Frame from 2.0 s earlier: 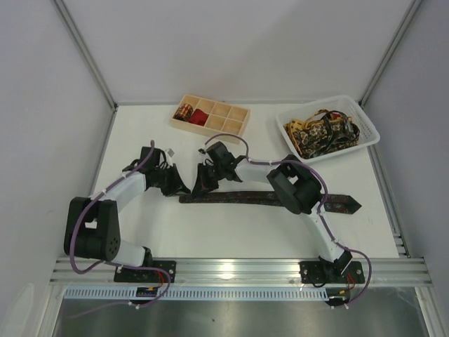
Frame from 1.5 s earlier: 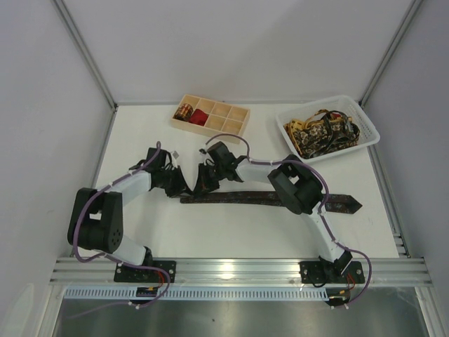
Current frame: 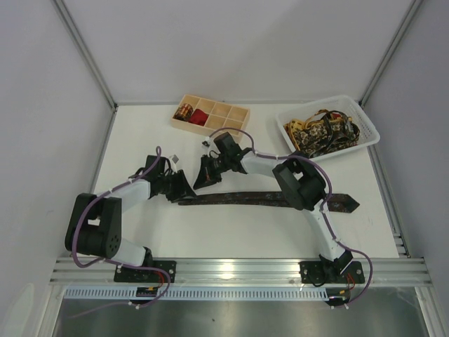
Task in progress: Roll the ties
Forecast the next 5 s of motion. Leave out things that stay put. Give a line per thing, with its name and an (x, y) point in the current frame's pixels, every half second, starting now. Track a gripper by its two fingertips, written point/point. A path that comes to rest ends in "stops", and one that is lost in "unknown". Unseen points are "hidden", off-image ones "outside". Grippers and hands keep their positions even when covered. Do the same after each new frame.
robot's left gripper: (190, 199)/(196, 197) (191, 200)/(196, 198) (190, 202)/(196, 199) (189, 202)/(196, 200) (185, 197)/(190, 195) (185, 203)/(188, 203) (186, 203)/(188, 202) (185, 203)/(189, 202) (177, 197)/(186, 193) (180, 201)/(191, 197) (182, 197)/(192, 194)
robot's right gripper: (195, 188)/(195, 188) (193, 187)/(193, 187) (190, 195)/(190, 195) (192, 200)/(192, 200) (192, 201)/(192, 201) (192, 201)/(192, 201) (191, 199)/(191, 199) (193, 204)/(193, 204) (198, 201)/(198, 201) (200, 199)/(200, 199) (202, 198)/(202, 198)

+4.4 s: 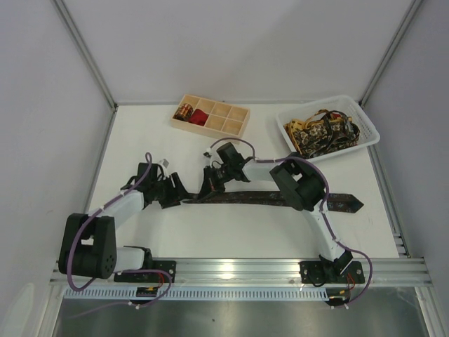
robot's left gripper: (180, 203)/(191, 198) (181, 198)/(191, 194) (187, 197)/(193, 195) (192, 196)/(192, 196) (194, 194)/(194, 194) stops
robot's right gripper: (200, 199)/(200, 199) (201, 198)/(201, 198) (202, 198)/(202, 198) (203, 198)/(203, 198) (201, 198)/(201, 198) (201, 196)/(201, 196) (202, 194)/(202, 194) (208, 193)/(208, 193) (208, 195)/(208, 195) (205, 193)/(205, 193) (200, 193)/(200, 193)

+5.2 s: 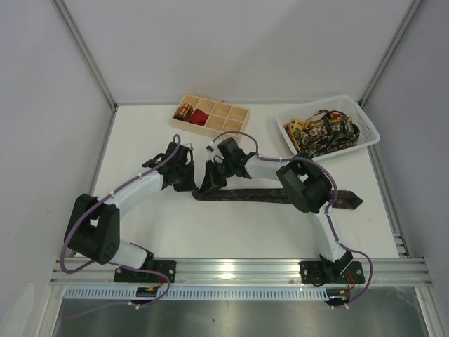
dark patterned tie: (281, 196) (282, 196) (283, 196) (288, 195) (289, 195) (291, 195) (293, 195) stops
robot's left gripper: (195, 189)/(195, 189) (200, 190)/(200, 190) (205, 189)/(205, 189) (211, 190)/(211, 190) (215, 192)/(215, 192) (218, 193)/(218, 193) (220, 192)/(220, 192) (219, 192)/(225, 192) (220, 192)/(229, 192) stops
robot's right gripper: (200, 193)/(200, 193) (201, 194)/(201, 194) (204, 194)/(204, 194) (215, 192)/(215, 192) (216, 193)/(216, 193) (221, 192)/(221, 192) (227, 192)/(227, 192) (227, 192)/(227, 192) (226, 181)/(226, 181) (221, 186)/(221, 186) (222, 193)/(222, 193)

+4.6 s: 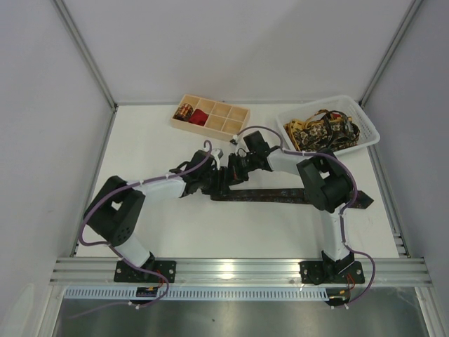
dark patterned tie: (295, 196) (295, 198) (294, 200) (293, 200) (293, 200) (294, 200) (295, 200) (293, 202) (290, 203) stops
robot's left gripper: (220, 192)/(230, 193) (220, 194)/(230, 195) (210, 190)/(222, 190) (206, 208)/(217, 204) (210, 204)/(219, 199) (214, 202)/(218, 200) (217, 201)/(217, 201) (216, 202)/(216, 202) (209, 200)/(209, 200) stops
robot's right gripper: (221, 186)/(221, 186) (222, 193)/(222, 193) (222, 198)/(222, 198) (222, 198)/(222, 198) (221, 199)/(221, 199) stops

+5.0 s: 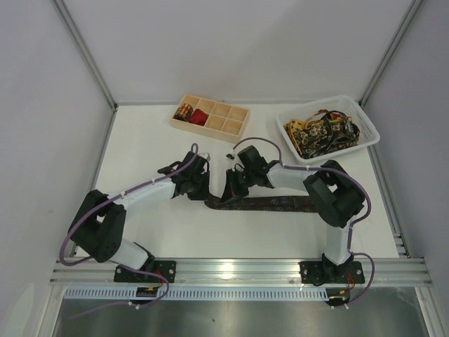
robot's left gripper: (209, 199)/(209, 199) (211, 199)/(211, 199) (217, 199)/(217, 199) (220, 199)/(220, 199) (219, 199)/(219, 199) (218, 199)/(218, 199) (216, 199)/(216, 199) (220, 198)/(220, 198) (223, 198)/(223, 198) (228, 200)/(228, 200) (230, 200)/(235, 201)
robot's right gripper: (222, 202)/(222, 202) (218, 202)/(218, 202) (218, 203)/(218, 203) (222, 202)/(222, 202) (224, 202)/(224, 202) (224, 202)/(224, 202) (221, 202)/(221, 202) (219, 201)/(219, 201) (232, 195)/(232, 195) (235, 198)/(235, 198) (236, 189)/(236, 189)

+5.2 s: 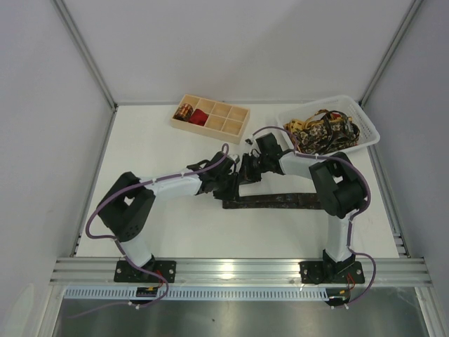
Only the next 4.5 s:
robot's left gripper: (231, 200)/(239, 201) (232, 200)/(243, 202) (233, 201)/(244, 203) (233, 201)/(245, 203) (231, 201)/(246, 204) (213, 198)/(228, 200) (218, 203)/(229, 202) (222, 202)/(230, 201) (227, 203)/(229, 202) (223, 203)/(223, 203)
robot's right gripper: (234, 184)/(234, 184) (233, 189)/(233, 189) (235, 196)/(235, 196) (235, 198)/(235, 198) stops

